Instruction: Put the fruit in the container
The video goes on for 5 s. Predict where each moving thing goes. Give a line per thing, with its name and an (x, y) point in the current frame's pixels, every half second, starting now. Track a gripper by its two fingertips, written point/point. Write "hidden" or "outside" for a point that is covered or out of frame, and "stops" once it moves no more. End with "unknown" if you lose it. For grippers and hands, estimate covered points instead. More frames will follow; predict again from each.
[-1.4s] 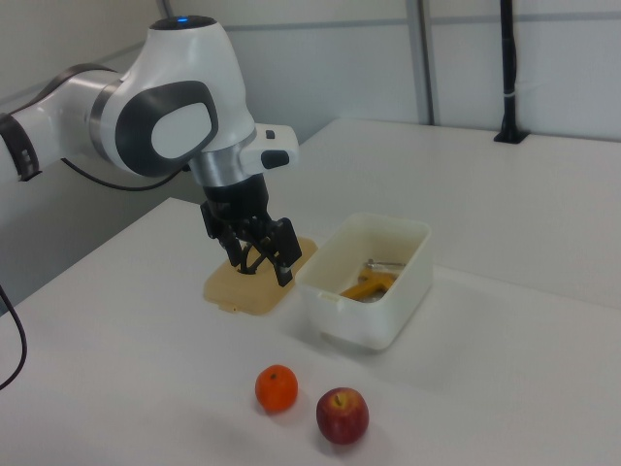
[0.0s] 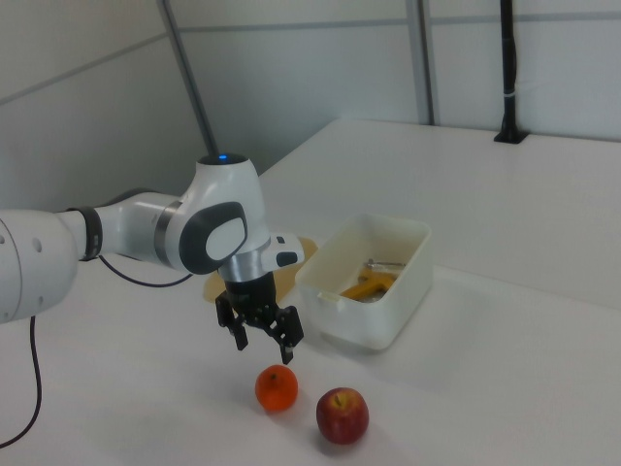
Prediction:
orange: (277, 388) (286, 359) (295, 329) (305, 300) (327, 294) (349, 289) (372, 283) (376, 280) stops
red apple: (343, 416) (343, 416) (343, 416) (343, 416) (343, 416) (343, 416) (343, 416) (345, 418) (356, 395) (367, 353) (369, 269)
gripper: (288, 360)/(246, 348) (294, 378)/(253, 369) (295, 389)/(261, 384) (321, 302)/(287, 299) (354, 266)/(324, 259) (358, 283)/(324, 270) (349, 336)/(301, 333) (366, 400)/(317, 399) (380, 425)/(334, 423) (393, 346)/(350, 347) (389, 257)/(356, 250)

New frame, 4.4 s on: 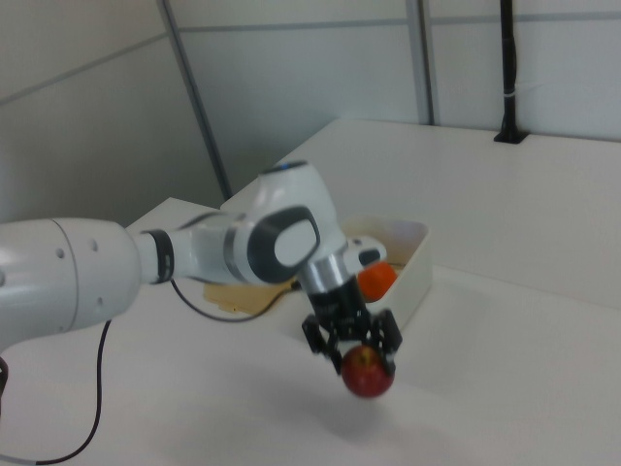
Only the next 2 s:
red apple: (367, 371) (369, 287) (370, 265) (370, 289) (370, 309)
gripper: (390, 374)/(346, 375) (389, 260)/(354, 256) (378, 265)/(345, 248) (364, 278)/(333, 263) (314, 288)/(276, 274)

